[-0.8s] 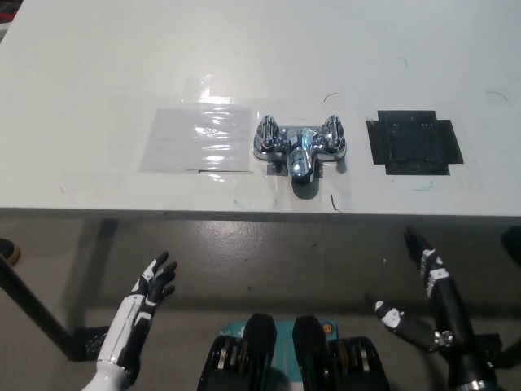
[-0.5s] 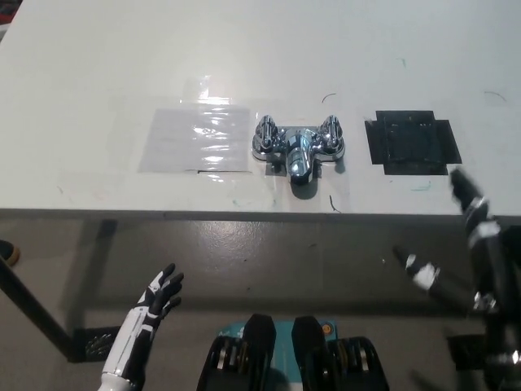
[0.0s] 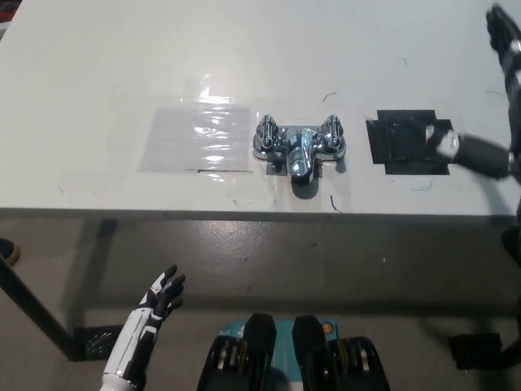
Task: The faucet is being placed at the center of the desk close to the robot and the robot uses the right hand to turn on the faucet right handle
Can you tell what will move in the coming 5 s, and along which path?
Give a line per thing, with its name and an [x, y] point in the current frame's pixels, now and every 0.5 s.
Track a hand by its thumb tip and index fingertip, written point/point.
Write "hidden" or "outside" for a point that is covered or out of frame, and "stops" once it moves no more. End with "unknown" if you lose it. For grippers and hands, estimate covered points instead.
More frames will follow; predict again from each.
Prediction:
right robot hand: [413, 122]/[495, 6] [350, 85]/[391, 2] [300, 84]/[300, 3] [293, 98]/[291, 27] [304, 112]/[301, 45] [314, 125]/[308, 60] [322, 131]/[311, 67] [327, 139]/[317, 77] [323, 146]/[317, 86] [325, 145]/[324, 92] [330, 138]/[339, 93]

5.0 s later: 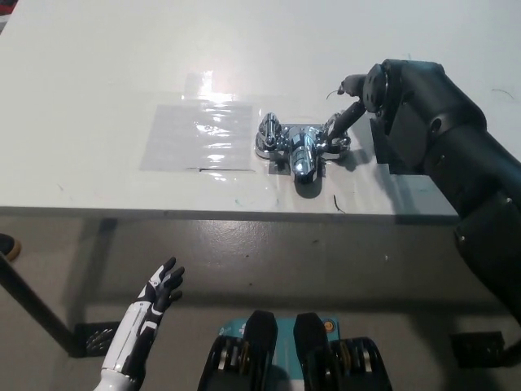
chrome faucet lever handle: [340, 128] [344, 126] [347, 124] [349, 119] stops
left robot hand: [181, 280]/[174, 258] [181, 279]/[174, 258] [181, 276]/[174, 255] [181, 275]/[174, 253] [180, 274]/[174, 253] [180, 274]/[173, 252] [180, 275]/[174, 253] [184, 267]/[177, 245] [190, 239]/[184, 217] [192, 223]/[186, 201] [186, 245]/[180, 224]
right robot hand: [330, 138]/[339, 93] [339, 137]/[344, 103] [348, 135]/[355, 101] [363, 129]/[368, 91] [396, 111]/[397, 66] [440, 73]/[440, 34] [456, 54]/[455, 19] [418, 155]/[415, 94] [413, 164]/[422, 84] [453, 169]/[486, 98] [412, 271]/[458, 211]

